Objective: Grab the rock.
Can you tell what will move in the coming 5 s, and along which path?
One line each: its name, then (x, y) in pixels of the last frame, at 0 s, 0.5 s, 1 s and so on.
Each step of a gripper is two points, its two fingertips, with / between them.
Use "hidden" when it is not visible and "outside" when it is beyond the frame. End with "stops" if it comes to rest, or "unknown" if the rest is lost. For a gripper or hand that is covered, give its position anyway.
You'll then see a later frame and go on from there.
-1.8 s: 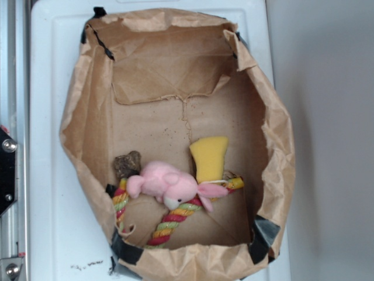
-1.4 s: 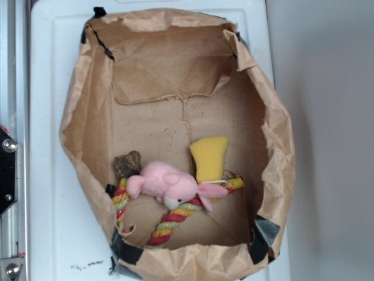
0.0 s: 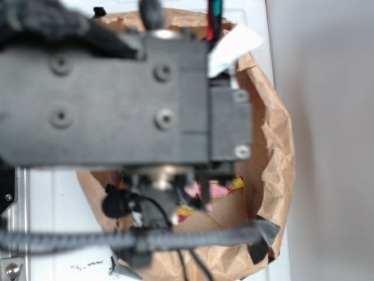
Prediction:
pink plush bunny: (171, 186) (171, 186) (171, 186) (171, 186) (171, 186) (173, 182) (175, 177) stops
black robot gripper: (169, 97)/(169, 155) (143, 108)/(143, 162) (127, 120)/(127, 173) (128, 121)/(128, 174) (160, 123)/(160, 173) (153, 128)/(153, 176) (148, 126)/(148, 173) (147, 118)/(146, 165) (140, 122)/(138, 170) (130, 137)/(126, 185) (130, 146)/(124, 193)

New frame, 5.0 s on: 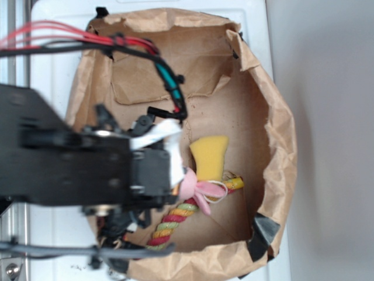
brown rock: hidden hidden hidden hidden (127, 164) hidden hidden hidden hidden (120, 164) (120, 164)
black robot gripper: (130, 146)/(124, 193) (132, 139)/(127, 186) (141, 131)/(138, 176) (144, 131)/(138, 176) (143, 133)/(135, 178) (140, 137)/(133, 179) (126, 144)/(122, 183) (118, 151)/(117, 182) (122, 142)/(122, 168) (152, 108)/(155, 138) (161, 95)/(166, 135)

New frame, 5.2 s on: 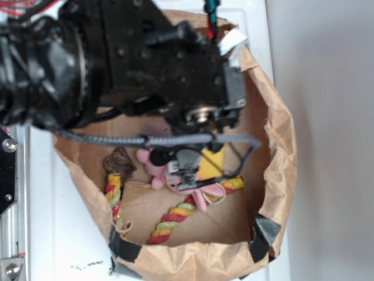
black robot gripper: (161, 94)/(167, 138) (132, 112)/(137, 156) (126, 114)/(131, 158) (118, 124)/(123, 168) (113, 130)/(118, 174) (115, 136)/(119, 181) (116, 139)/(120, 181) (115, 140)/(120, 181) (115, 140)/(120, 180) (113, 148)/(116, 175) (116, 150)/(119, 174)

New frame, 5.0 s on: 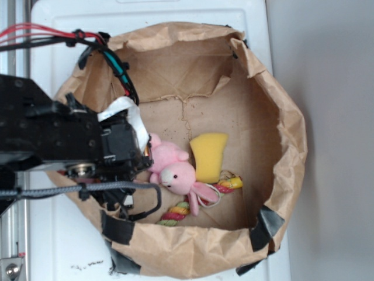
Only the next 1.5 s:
black robot gripper: (116, 150)/(119, 174) (122, 139)/(126, 164) (196, 101)/(199, 128) (209, 98)/(213, 128)

